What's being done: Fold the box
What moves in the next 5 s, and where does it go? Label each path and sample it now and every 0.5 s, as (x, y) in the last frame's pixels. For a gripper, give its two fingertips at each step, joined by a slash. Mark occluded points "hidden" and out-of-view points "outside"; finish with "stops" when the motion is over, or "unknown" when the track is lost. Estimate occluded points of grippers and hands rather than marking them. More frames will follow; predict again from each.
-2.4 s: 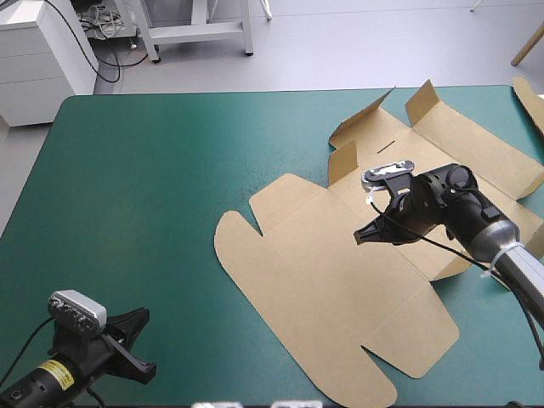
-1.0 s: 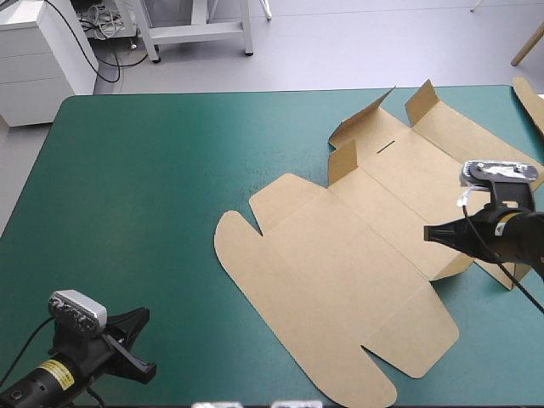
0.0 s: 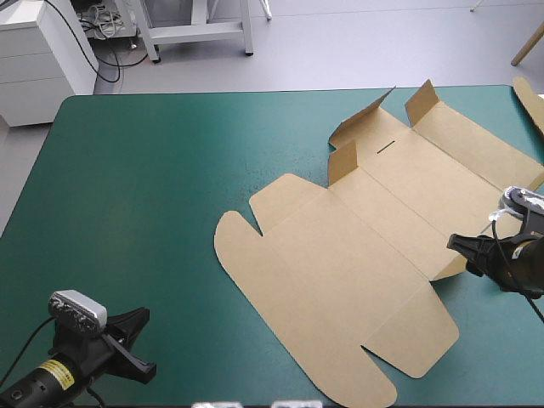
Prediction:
brown cardboard box: (376, 239) (376, 239) (376, 239) (376, 239) (376, 239) (376, 248) (374, 257) (351, 261) (328, 265) (306, 271) (295, 287)
right gripper: (455, 249)/(473, 271) (455, 248)/(470, 270) (455, 247)/(468, 268) (453, 249)/(464, 266) (447, 257)/(455, 263) (454, 254)/(459, 260) (455, 251)/(459, 255) (409, 231)/(412, 232) (363, 212)/(365, 210) (318, 196)/(320, 191) (294, 207)/(294, 199)

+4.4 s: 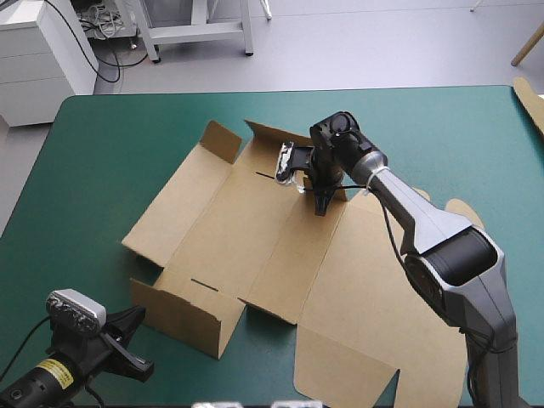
brown cardboard box: (307, 269) (295, 287) stops
left gripper: (140, 306)/(145, 309) (144, 307)/(149, 310) (143, 307)/(148, 310) (141, 306)/(146, 309) (141, 306)/(146, 309) (141, 306)/(146, 309) (141, 306)/(146, 309) (132, 302)/(155, 314) (119, 293)/(156, 310) (115, 269)/(148, 281) (113, 238)/(139, 242)
right gripper: (321, 195)/(323, 190) (294, 207)/(294, 200) (290, 210)/(291, 186) (286, 180)/(293, 158) (354, 194)/(369, 173) (401, 226)/(418, 209) (420, 287)/(428, 279) (428, 310)/(432, 306) stops

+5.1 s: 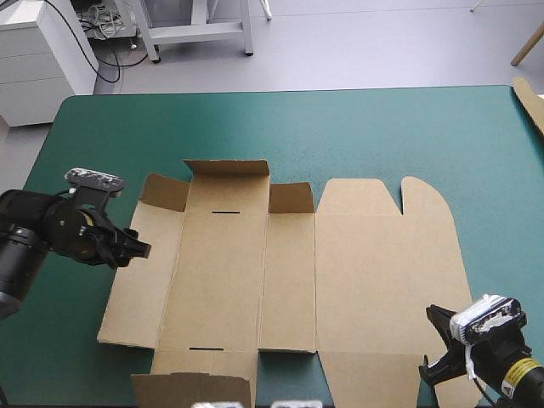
brown cardboard box: (296, 286) (296, 286) (296, 286) (296, 286) (297, 287) (300, 287) (304, 287) (294, 275) (281, 269) (281, 274) (285, 280)
left gripper: (113, 231)/(137, 234) (100, 265)/(113, 264) (108, 273)/(119, 270) (120, 274)/(131, 271) (133, 277)/(142, 274) (145, 284)/(153, 281) (157, 291)/(163, 288) (150, 255)/(156, 255) (158, 205)/(163, 207) (184, 189)/(189, 193) (213, 189)/(217, 194)

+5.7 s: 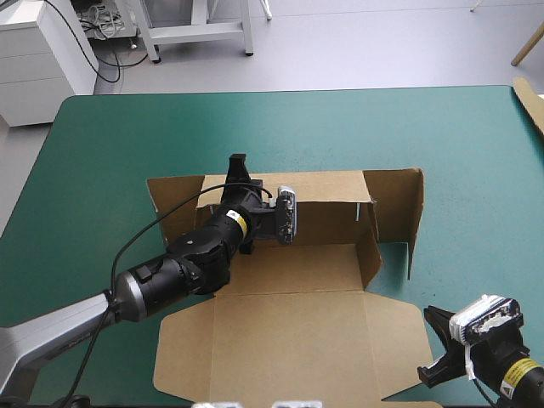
brown cardboard box: (291, 288) (291, 289) (291, 291) (291, 292) (290, 292) (290, 294) (290, 295) (290, 295) (288, 296) stops
left gripper: (253, 190)/(255, 196) (254, 192)/(255, 199) (254, 195)/(256, 202) (254, 197)/(256, 204) (253, 198)/(255, 205) (252, 200)/(254, 207) (253, 201)/(255, 208) stops
right gripper: (424, 310)/(428, 306) (422, 303)/(439, 294) (420, 296)/(450, 283) (420, 276)/(460, 261) (413, 217)/(456, 206) (392, 172)/(421, 157) (393, 161)/(392, 134) (381, 169)/(380, 145) (379, 194)/(382, 170) (378, 220)/(385, 197) (377, 246)/(388, 223)

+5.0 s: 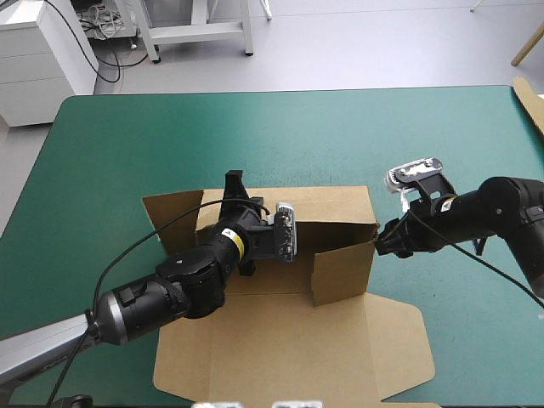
brown cardboard box: (285, 298) (285, 298) (285, 298) (285, 298) (285, 299) (287, 301) (290, 302) (284, 295) (280, 286) (297, 287) (312, 283)
left gripper: (255, 204)/(257, 211) (255, 205)/(257, 212) (256, 206)/(258, 213) (256, 207)/(258, 214) (257, 209)/(258, 216) (255, 214)/(257, 226) (250, 226)/(251, 259) (247, 227)/(245, 272) (251, 220)/(248, 271) (244, 179)/(252, 233) (190, 149)/(213, 189)
right gripper: (377, 247)/(388, 225) (369, 265)/(372, 244) (359, 275)/(357, 256) (347, 267)/(357, 248) (351, 262)/(365, 248) (351, 256)/(361, 248) (339, 241)/(349, 234) (337, 230)/(347, 224) (343, 218)/(352, 214) (352, 217)/(362, 213) (365, 200)/(375, 198)

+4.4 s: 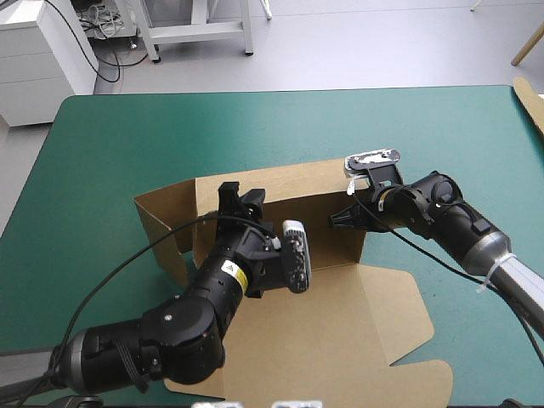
brown cardboard box: (292, 287) (312, 287) (309, 270) (312, 269) (315, 273) (317, 277) (319, 281) (320, 281) (320, 281) (320, 281) (330, 268)
left gripper: (259, 191)/(262, 246) (198, 144)/(224, 193) (170, 169)/(178, 181) (136, 254)/(141, 257) (126, 282)/(131, 285) (122, 292)/(127, 295) (119, 302)/(124, 305) (118, 309)/(123, 311) stops
right gripper: (348, 220)/(358, 216) (364, 209)/(374, 205) (368, 174)/(377, 173) (365, 170)/(375, 170) (362, 168)/(372, 168) (360, 164)/(370, 164) (357, 160)/(368, 161) (357, 167)/(368, 168) (355, 188)/(364, 186) (358, 198)/(367, 195) (370, 179)/(379, 177)

